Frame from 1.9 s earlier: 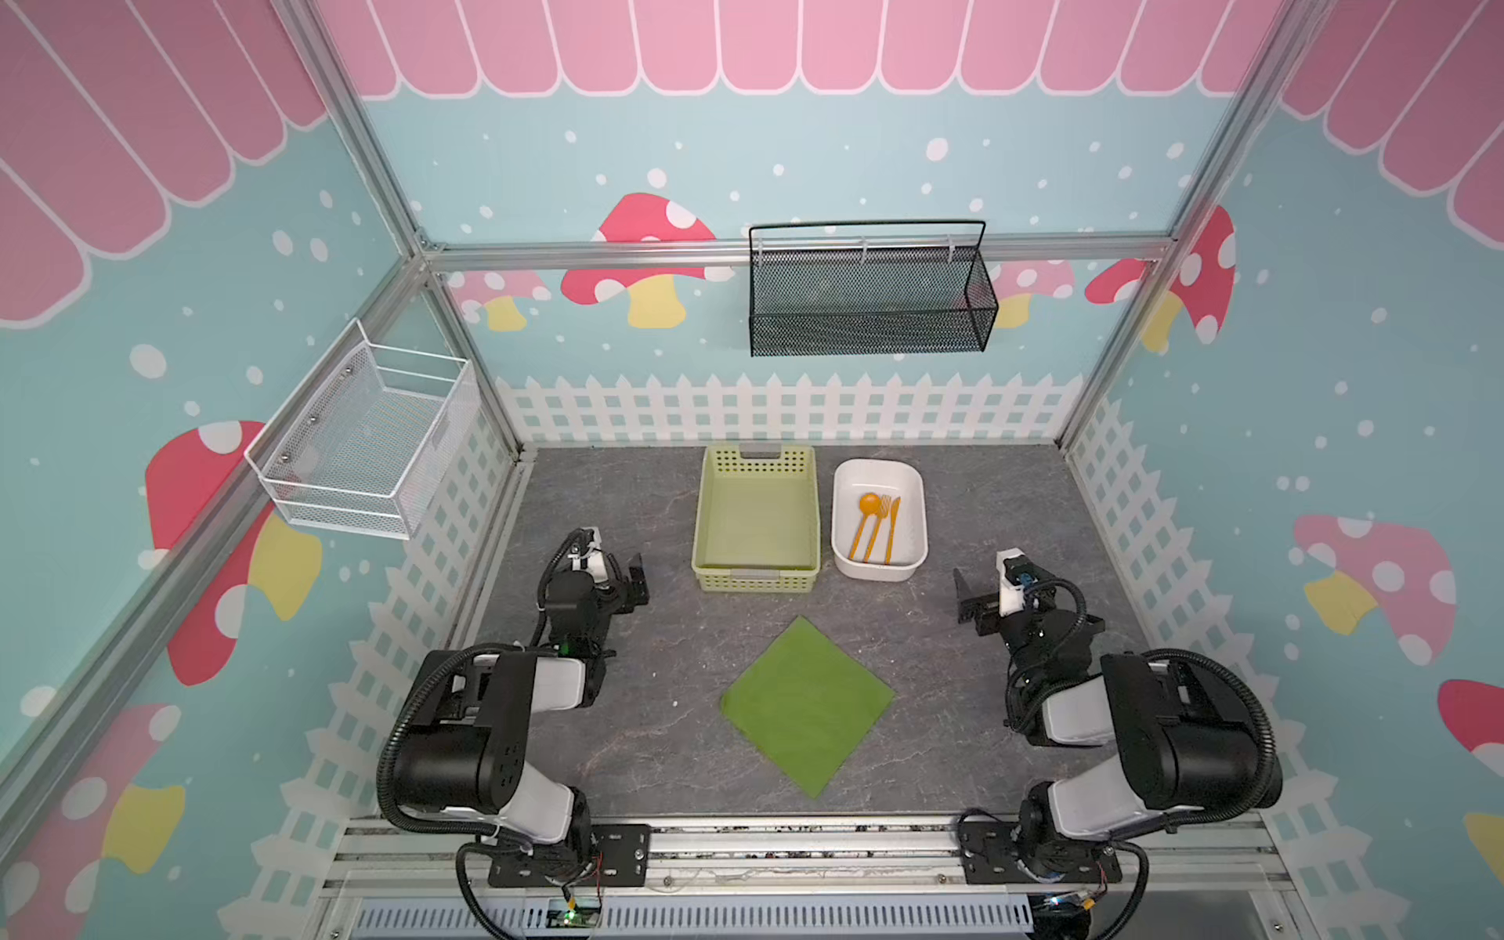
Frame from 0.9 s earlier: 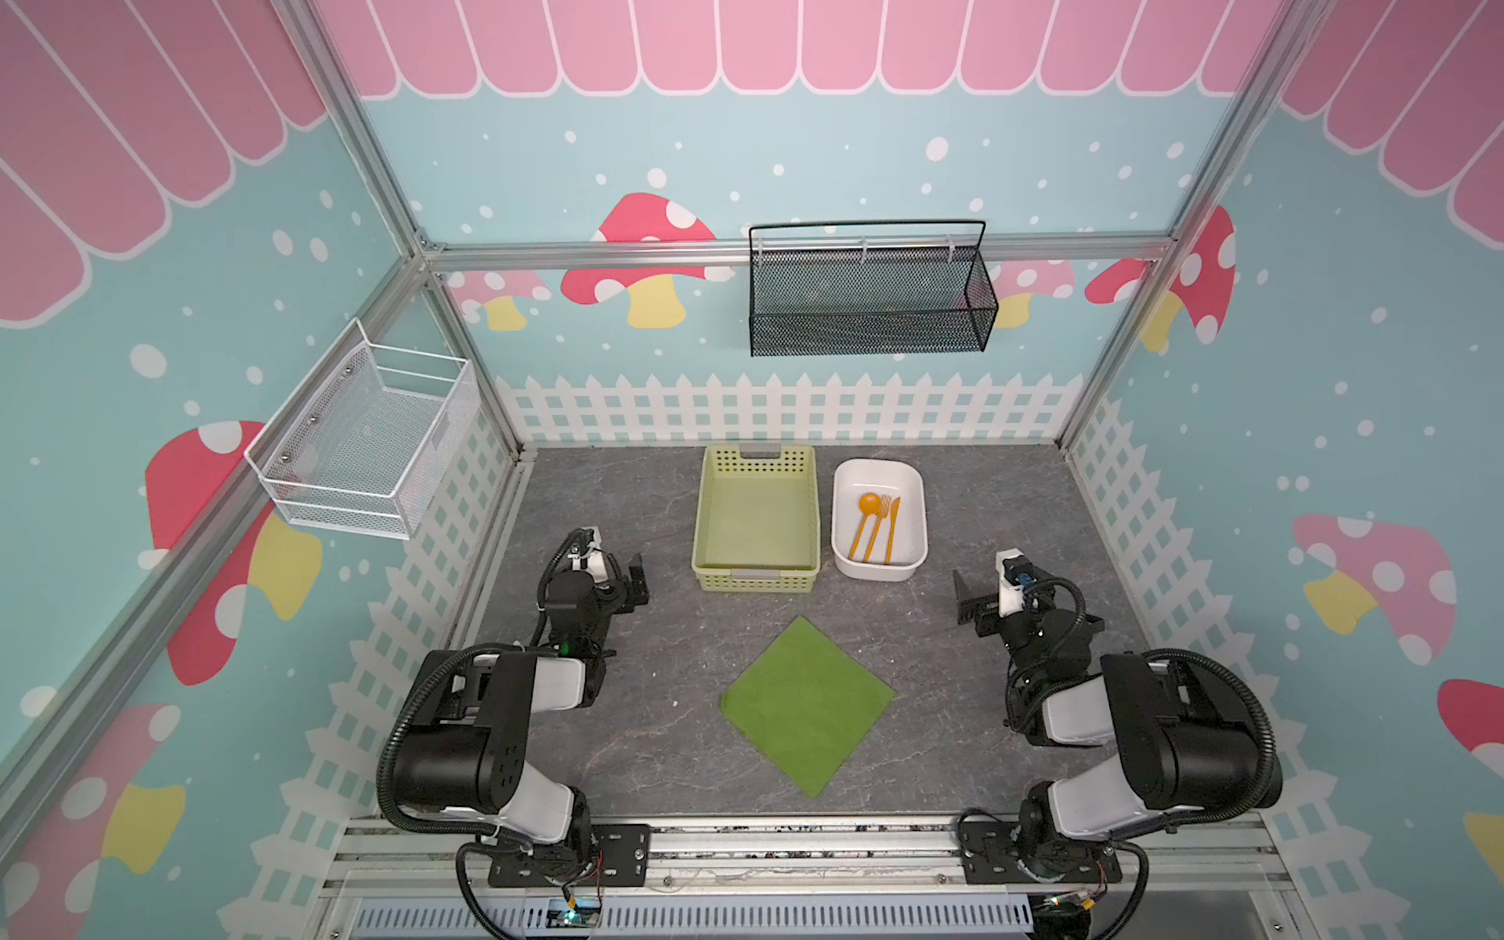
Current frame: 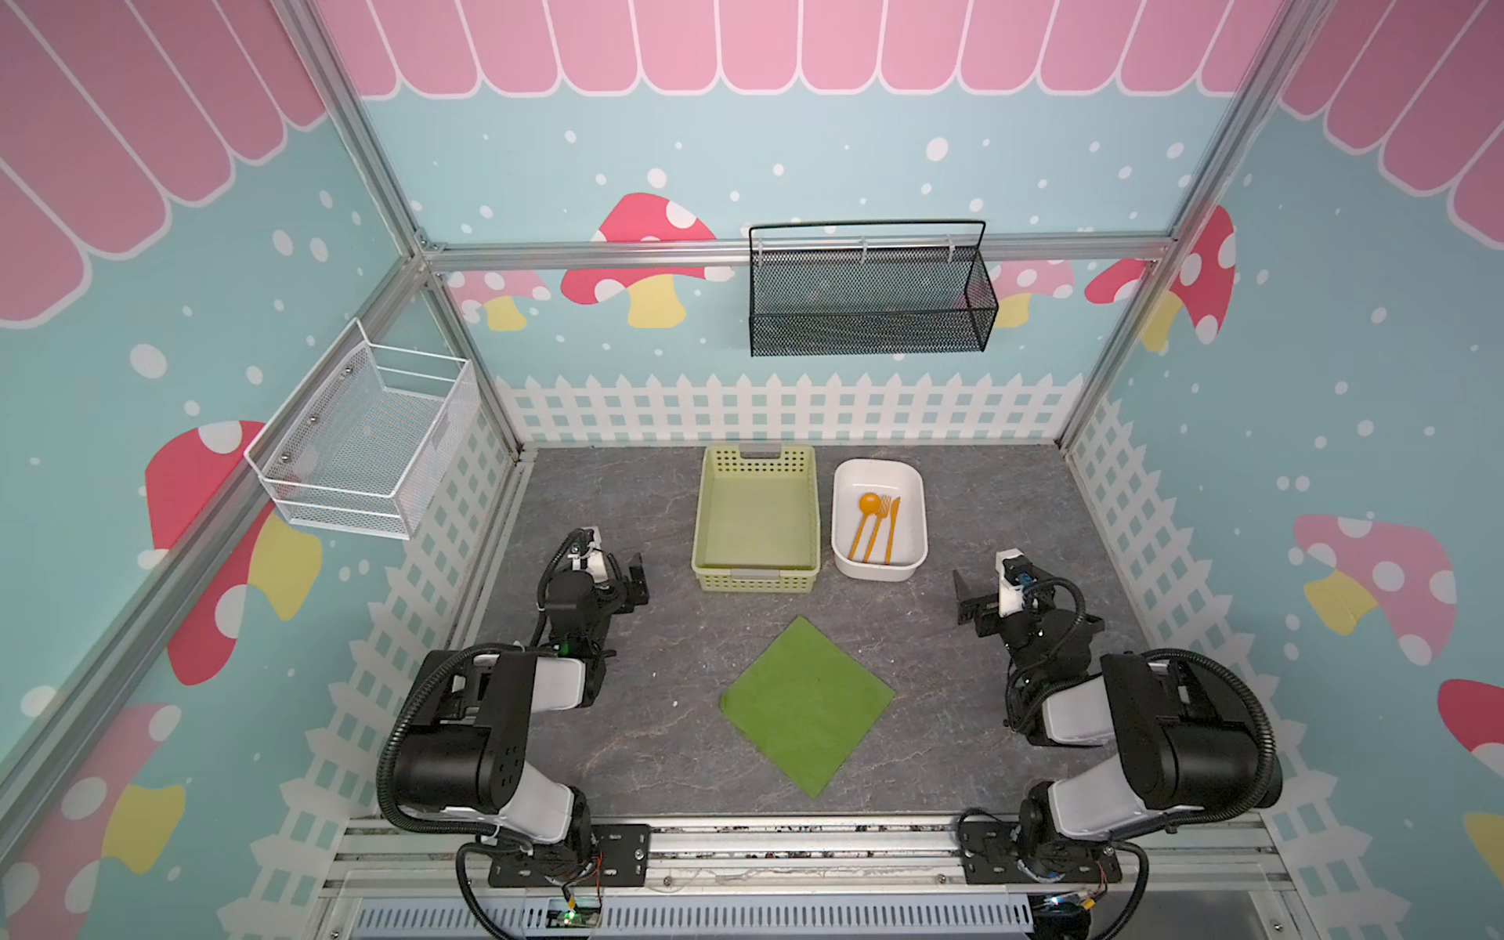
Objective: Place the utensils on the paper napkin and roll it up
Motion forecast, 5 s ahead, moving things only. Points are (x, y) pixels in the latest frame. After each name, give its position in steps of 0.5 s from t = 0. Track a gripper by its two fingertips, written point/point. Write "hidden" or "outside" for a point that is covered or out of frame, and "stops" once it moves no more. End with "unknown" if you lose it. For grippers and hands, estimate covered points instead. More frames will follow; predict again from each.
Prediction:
robot's left gripper: (582, 560)/(638, 556) (582, 560)/(637, 556) (574, 555)/(630, 549) (593, 525)/(652, 519) (618, 502)/(676, 501) (638, 524)/(691, 525) (644, 529)/(695, 529) stops
robot's right gripper: (957, 572)/(1016, 558) (963, 569)/(1022, 559) (973, 566)/(1035, 561) (980, 537)/(1039, 531) (959, 521)/(1007, 517) (917, 512)/(951, 515) (897, 520)/(922, 525) (892, 507)/(910, 511) (867, 502)/(882, 505) (857, 505)/(869, 508) (855, 521)/(866, 523)

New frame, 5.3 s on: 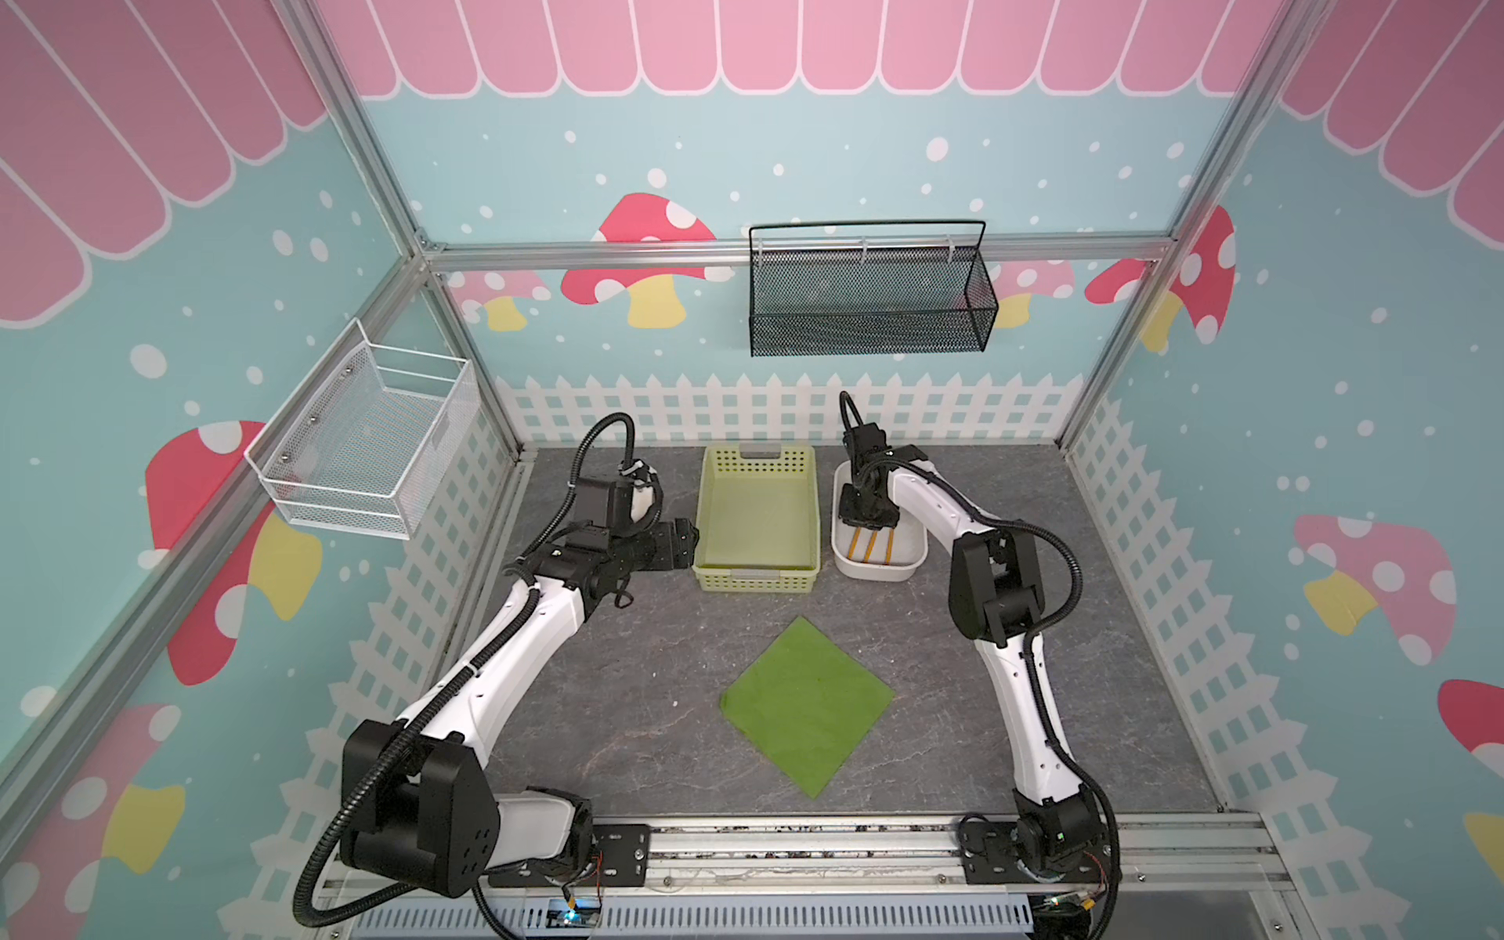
orange plastic spoon: (862, 522) (864, 524) (865, 524) (865, 522) (865, 515) (865, 505) (853, 555) (823, 642) (794, 677) (785, 688) (787, 691)
robot's right gripper: (855, 521)/(864, 522) (858, 521)/(862, 521) (857, 522)/(863, 523) (858, 523)/(863, 524) (863, 510)/(868, 510) (863, 495)/(866, 495) (849, 540)/(852, 540) (818, 623)/(821, 623) (788, 661)/(791, 662) (785, 677)/(788, 677) (786, 681)/(789, 682)

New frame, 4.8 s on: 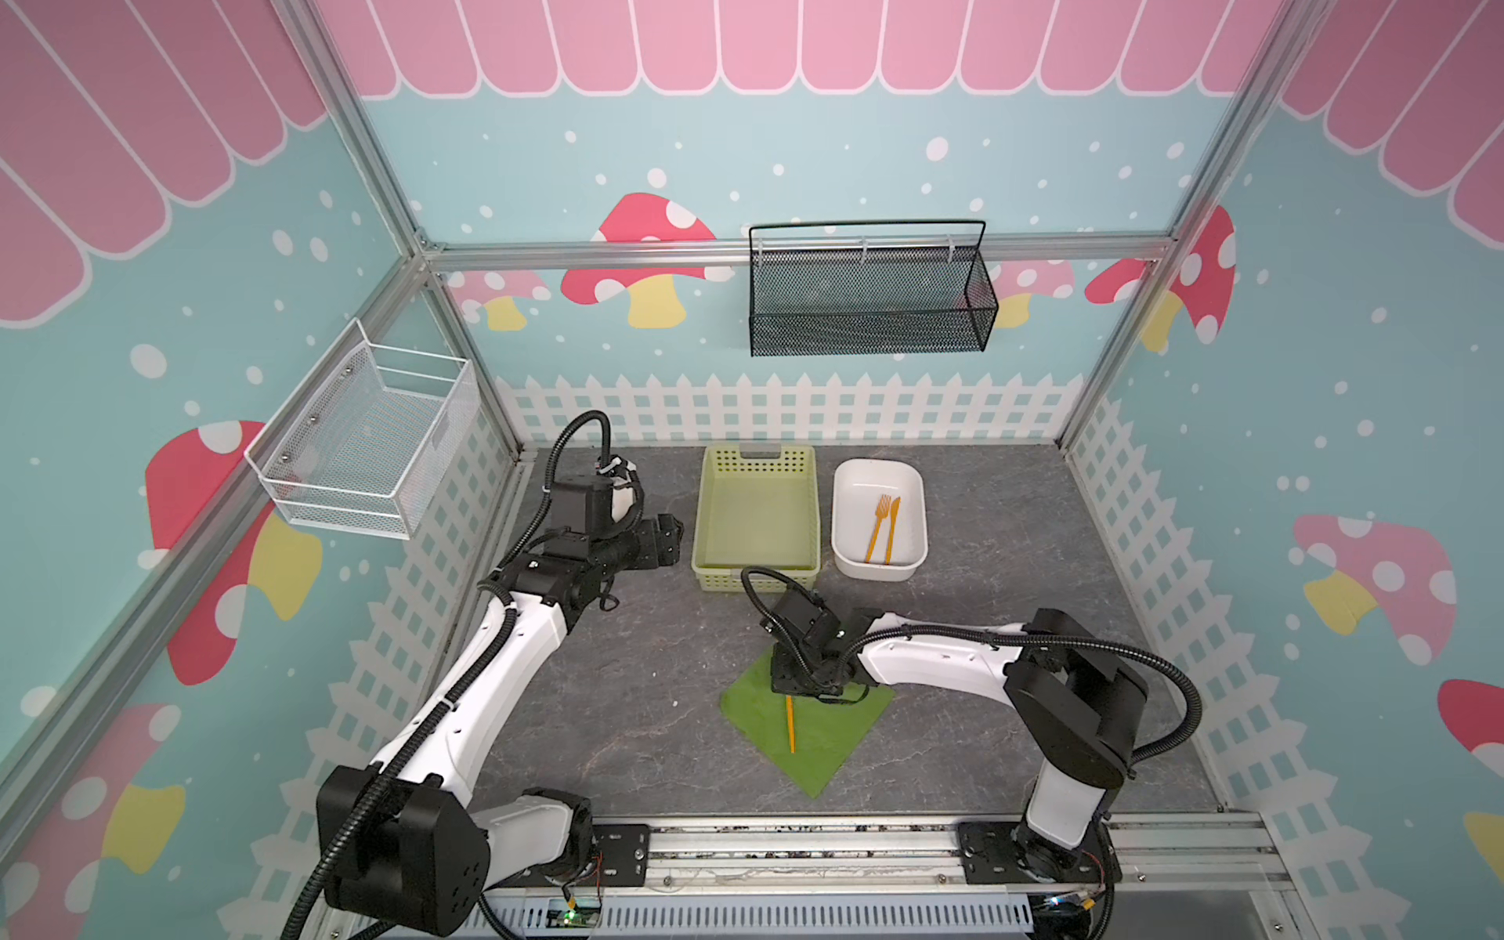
robot's right gripper: (785, 679)/(788, 679) (785, 679)/(788, 680) (785, 677)/(788, 678) (783, 676)/(790, 677) (783, 677)/(791, 678) (779, 676)/(793, 677) (782, 662)/(799, 663) (787, 609)/(804, 610) (825, 558)/(841, 559) (860, 530)/(876, 532) (871, 517)/(885, 519)

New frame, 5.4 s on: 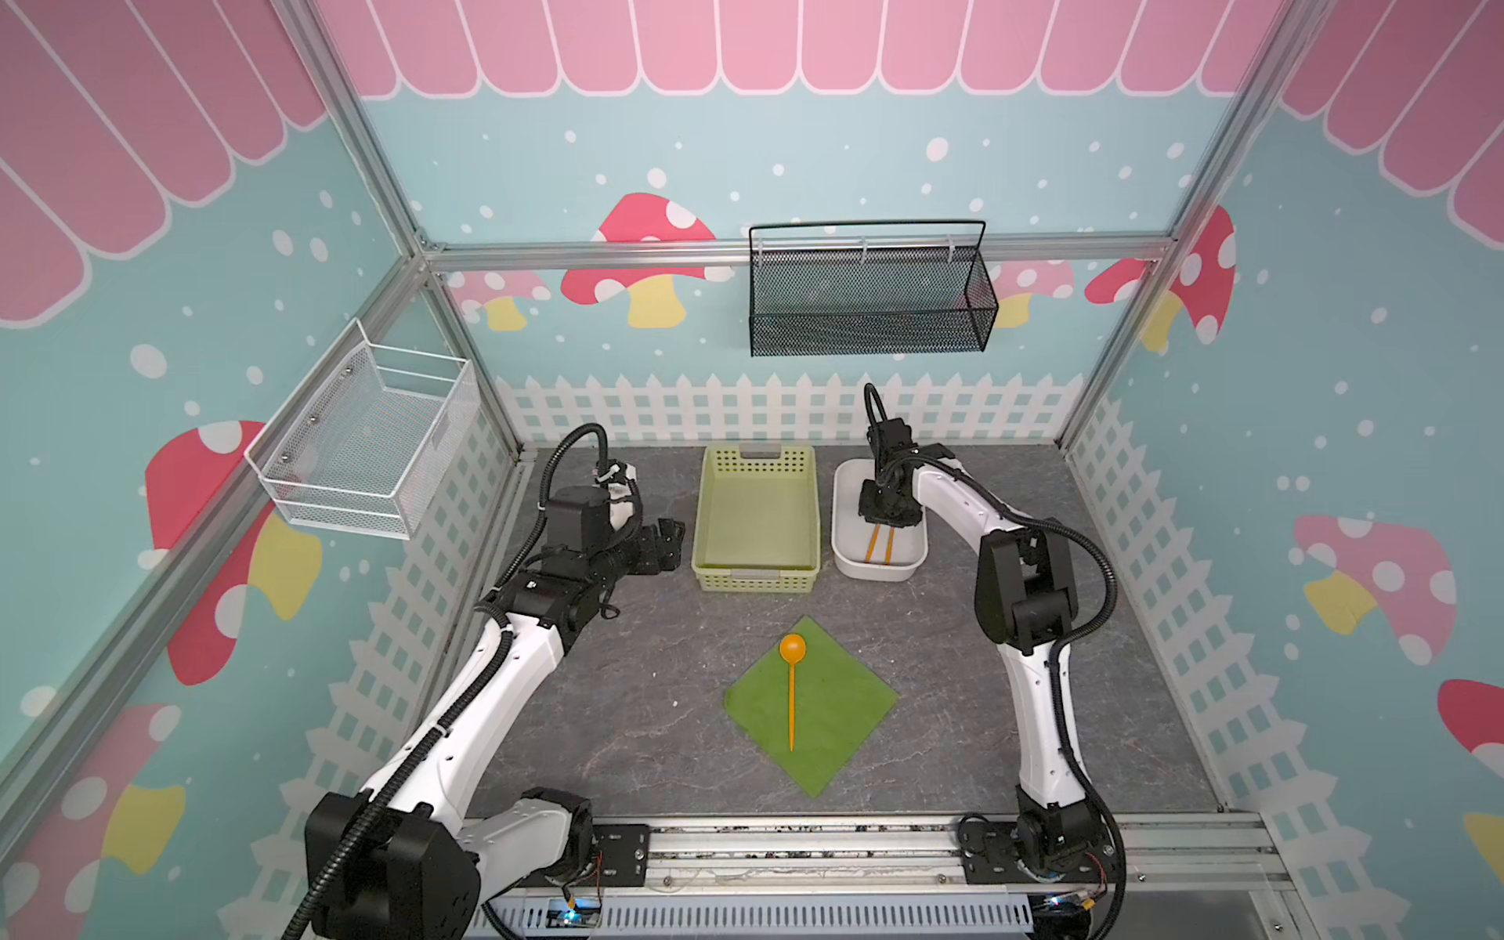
orange plastic fork: (877, 526) (877, 526) (877, 526) (877, 526) (878, 526) (881, 522) (885, 517) (883, 527) (876, 550) (867, 579) (857, 632)
robot's right gripper: (873, 516)/(886, 518) (874, 517)/(885, 519) (872, 522)/(883, 524) (874, 522)/(880, 523) (876, 522)/(880, 523) (880, 510)/(883, 511) (885, 497)/(889, 497) (882, 504)/(886, 505) (883, 515)/(887, 516) (864, 554)/(868, 554) (853, 607)/(857, 608)

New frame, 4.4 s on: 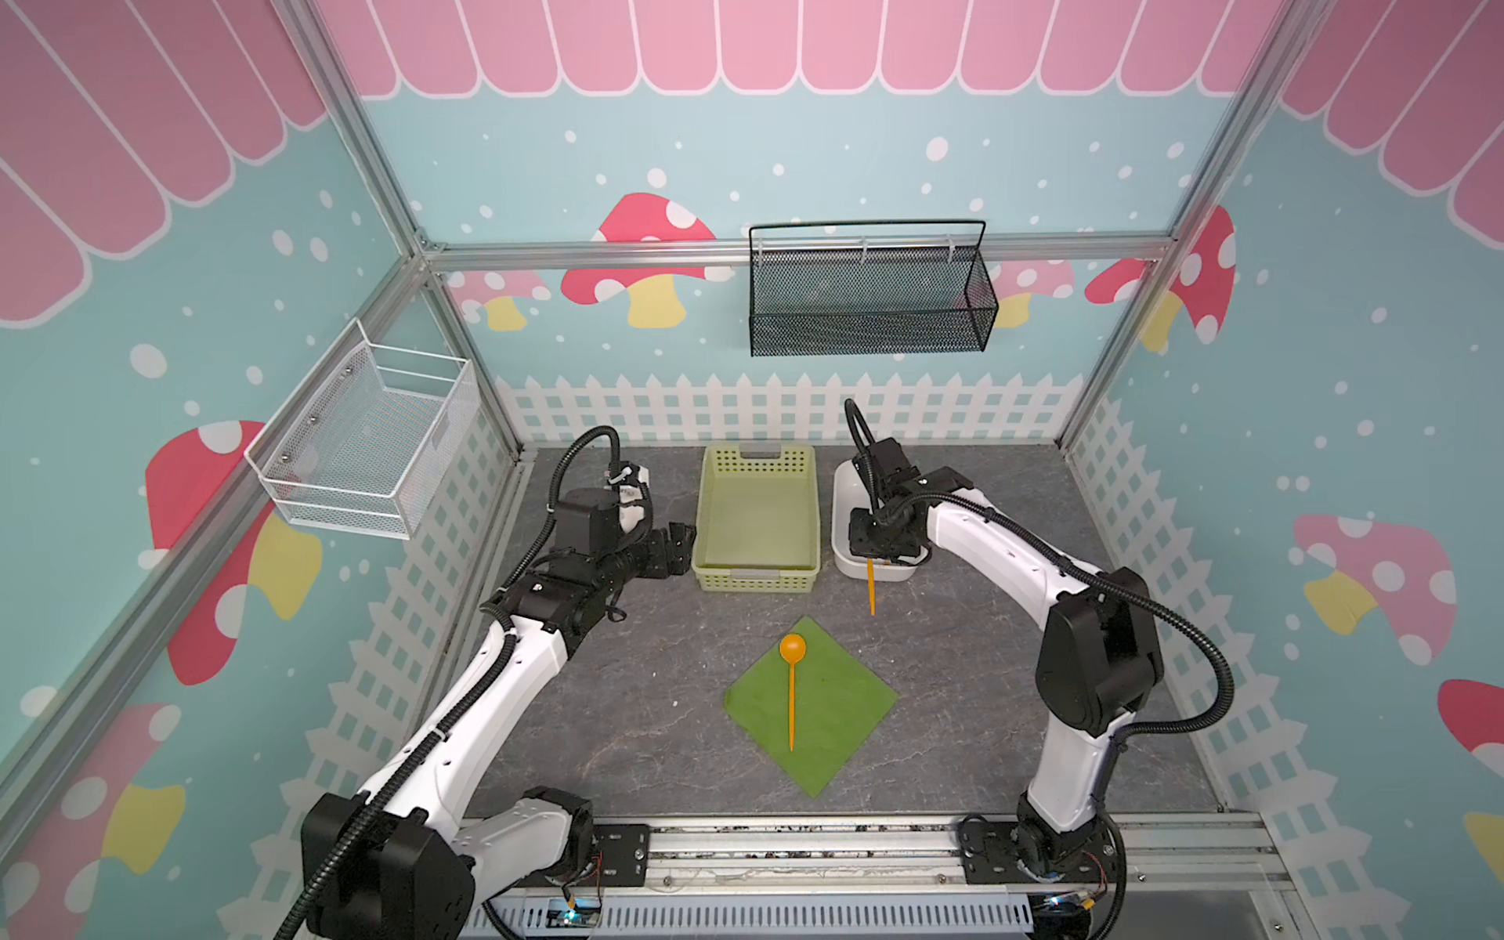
orange plastic fork: (869, 569) (859, 622) (847, 661) (835, 687) (829, 689) (823, 690) (819, 691) stops
robot's left gripper: (642, 528)/(693, 530) (647, 529)/(699, 533) (639, 535)/(693, 540) (627, 538)/(684, 544) (624, 539)/(681, 545) stops
robot's right gripper: (867, 546)/(872, 546) (855, 596)/(859, 596) (846, 648)/(850, 649) (831, 663)/(835, 664) (823, 665)/(826, 665) (818, 668)/(822, 669) (813, 672)/(817, 673) stops

